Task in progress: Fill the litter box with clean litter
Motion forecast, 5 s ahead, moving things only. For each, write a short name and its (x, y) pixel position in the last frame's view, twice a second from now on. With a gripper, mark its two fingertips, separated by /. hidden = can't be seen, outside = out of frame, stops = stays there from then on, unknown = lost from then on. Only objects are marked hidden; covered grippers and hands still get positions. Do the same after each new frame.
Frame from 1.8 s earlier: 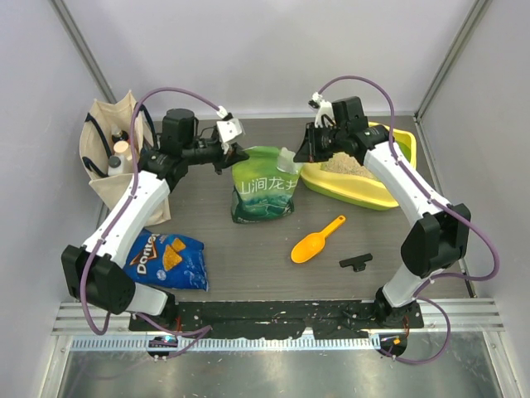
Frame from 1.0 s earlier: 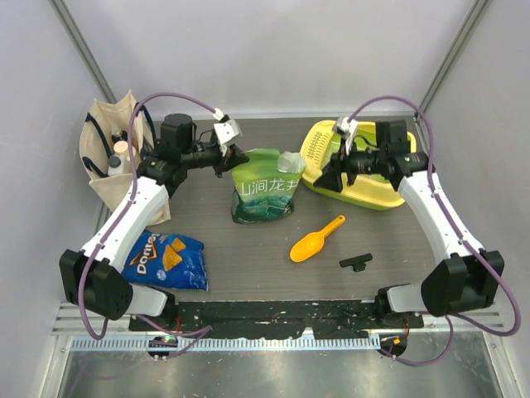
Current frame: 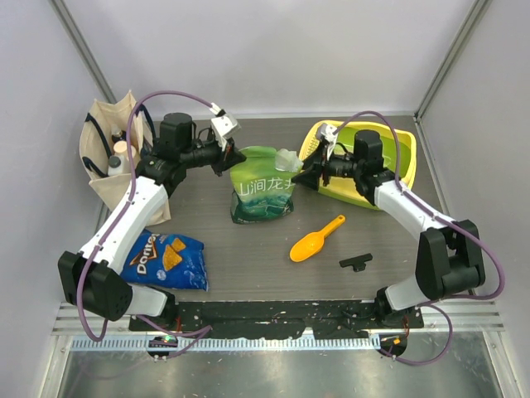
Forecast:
robot's left gripper: (245, 156)/(245, 156) (245, 156)/(245, 156) (235, 114)/(248, 129) (247, 128)/(253, 133) (269, 137)/(270, 139) (277, 145)/(278, 147) (283, 150)/(284, 150) (270, 117)/(271, 118) (276, 148)/(276, 148) (280, 158)/(280, 158) (282, 157)/(282, 157)
robot's right gripper: (292, 179)/(296, 167) (284, 183)/(287, 172) (281, 181)/(282, 177) (280, 178)/(281, 175) (279, 175)/(279, 173) (276, 172)/(277, 171) (275, 169)/(276, 167) stops

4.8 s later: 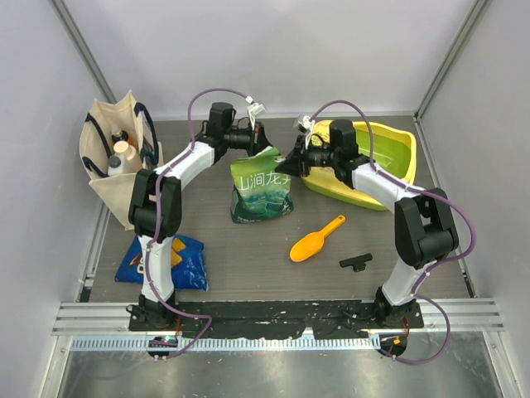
robot's right gripper: (277, 169)/(277, 166) (278, 172)/(280, 164) (280, 171)/(283, 161) (283, 167)/(285, 161) (292, 166)/(297, 155) (291, 166)/(293, 151) (286, 169)/(286, 161) (281, 167)/(282, 161) (279, 165)/(279, 160) (278, 171)/(279, 166) (277, 167)/(277, 164)

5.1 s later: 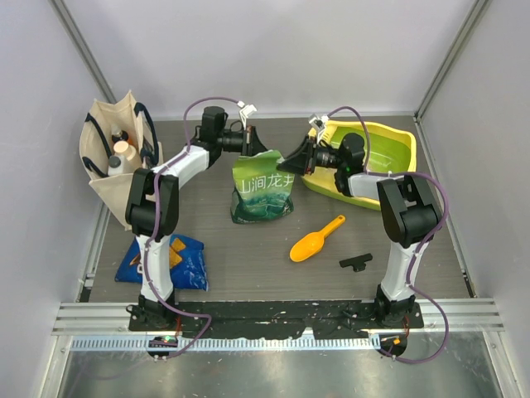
green litter bag: (263, 187) (263, 186) (263, 186) (263, 184) (263, 182) (263, 181) (264, 184) (266, 189) (269, 189) (273, 188) (274, 187)
robot's left gripper: (275, 159)/(275, 159) (249, 148)/(254, 149) (226, 155)/(233, 167) (252, 164)/(255, 168) (251, 165)/(251, 165) (250, 164)/(250, 164) (249, 166)/(249, 166) (249, 176)/(249, 176) (232, 164)/(235, 155) (260, 147)/(262, 163) (276, 171)/(274, 183)
robot's right gripper: (277, 168)/(277, 165) (276, 166)/(276, 166) (277, 168)/(277, 168) (277, 168)/(277, 168) (280, 169)/(280, 169) (280, 168)/(280, 168) (282, 170)/(282, 170) (284, 176)/(284, 176) (294, 176)/(294, 176) stops

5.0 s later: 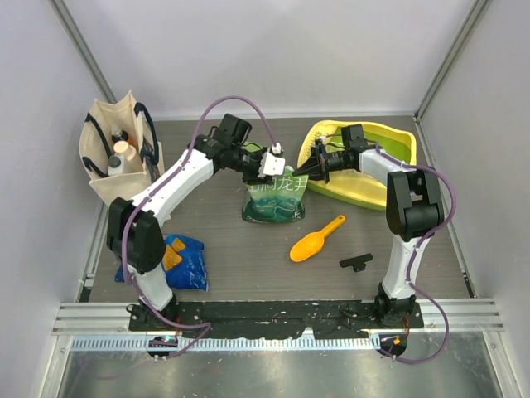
green litter bag: (274, 187) (273, 187) (273, 188) (274, 193) (274, 195) (274, 196) (273, 196) (272, 198) stops
robot's left gripper: (277, 172)/(274, 184) (280, 173)/(279, 181) (280, 175)/(279, 186) (279, 175)/(276, 186) (280, 180)/(279, 184) (280, 180)/(280, 183) (277, 181)/(278, 183) (276, 183)/(276, 184) (276, 181)/(276, 182) stops
robot's right gripper: (293, 176)/(293, 176) (293, 176)/(293, 176) (294, 176)/(294, 176) (294, 175)/(294, 175) (294, 175)/(294, 175) (318, 138)/(319, 147) (298, 184)/(301, 165) (292, 190)/(293, 172) (284, 188)/(285, 174) (281, 179)/(282, 172) (281, 182)/(283, 173)

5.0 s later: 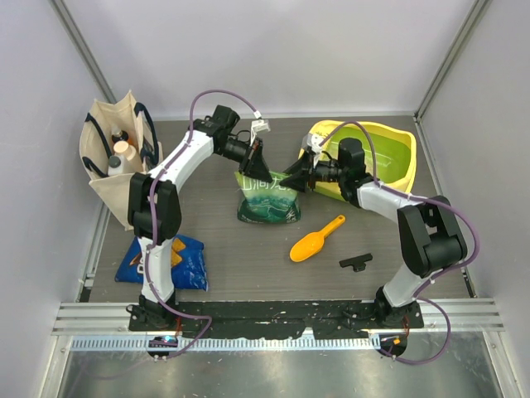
robot's left gripper: (272, 179)/(272, 179) (262, 180)/(262, 184) (246, 183)/(246, 184) (239, 172)/(238, 180) (231, 179)/(235, 192) (260, 160)/(263, 183) (278, 170)/(280, 183) (278, 185)/(278, 185) (277, 183)/(277, 186) (290, 177)/(290, 181) (291, 180)/(291, 180)
robot's right gripper: (281, 182)/(283, 174) (282, 182)/(282, 181) (282, 183)/(283, 183) (282, 181)/(282, 181) (284, 182)/(284, 182) (284, 184)/(284, 184) (284, 183)/(284, 183) (287, 187)/(288, 186) (290, 187)/(290, 187) stops

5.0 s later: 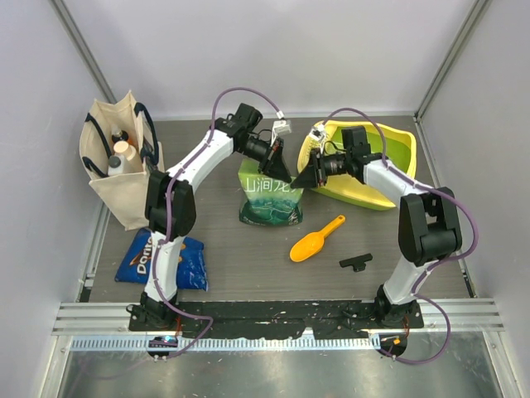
black bag clip: (356, 262) (356, 262) (356, 262) hidden hidden hidden (339, 208) (333, 193) stops
robot's left gripper: (291, 180)/(291, 180) (292, 180)/(292, 180) (295, 176)/(295, 176) (295, 176)/(295, 176) (296, 174)/(296, 174) (296, 175)/(296, 175) (297, 173)/(297, 173) (296, 172)/(298, 174) (303, 175)/(304, 180) (302, 181)/(302, 181) (302, 177)/(303, 186)
robot's right gripper: (292, 185)/(293, 183) (329, 173)/(335, 161) (364, 260)/(362, 245) (369, 279)/(362, 264) (364, 270)/(360, 259) (363, 257)/(363, 257) (346, 212)/(346, 212) (338, 195)/(338, 195) stops

